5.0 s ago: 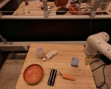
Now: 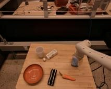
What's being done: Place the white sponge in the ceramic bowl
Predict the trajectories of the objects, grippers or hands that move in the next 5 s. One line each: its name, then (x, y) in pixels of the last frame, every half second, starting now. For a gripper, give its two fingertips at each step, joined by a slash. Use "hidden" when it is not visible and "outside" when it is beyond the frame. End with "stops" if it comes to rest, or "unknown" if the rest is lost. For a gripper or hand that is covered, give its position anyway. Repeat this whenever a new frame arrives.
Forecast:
robot's right gripper: (80, 64)/(72, 55) (79, 65)/(71, 56) (79, 65)/(71, 56) (79, 64)/(72, 57) (76, 61)/(74, 60) (76, 62)/(74, 60) (79, 65)/(71, 58) (77, 64)/(72, 59) (73, 61)/(72, 60) (75, 64)/(71, 60) (76, 65)/(69, 59)

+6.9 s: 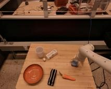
light blue sponge: (75, 62) (75, 62) (76, 62) (76, 62) (75, 62) (74, 61) (73, 60) (72, 59) (69, 58) (65, 59) (62, 59)
robot's right gripper: (82, 65)/(71, 59) (80, 64)/(71, 60) (78, 64)/(72, 61) (78, 64)/(72, 61) (75, 62)/(74, 62) (74, 61)/(73, 61) (73, 60)/(73, 60) (71, 59)/(71, 59) (69, 59)/(68, 59) (65, 59)/(65, 59) (62, 60)/(61, 59)

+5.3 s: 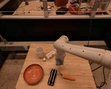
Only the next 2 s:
light blue sponge: (60, 60) (56, 61) (50, 63) (46, 65) (41, 66)
robot's right gripper: (60, 60)/(59, 60) (56, 62)/(55, 62) (50, 63)/(49, 63) (46, 65)/(45, 65) (41, 66)/(41, 66)

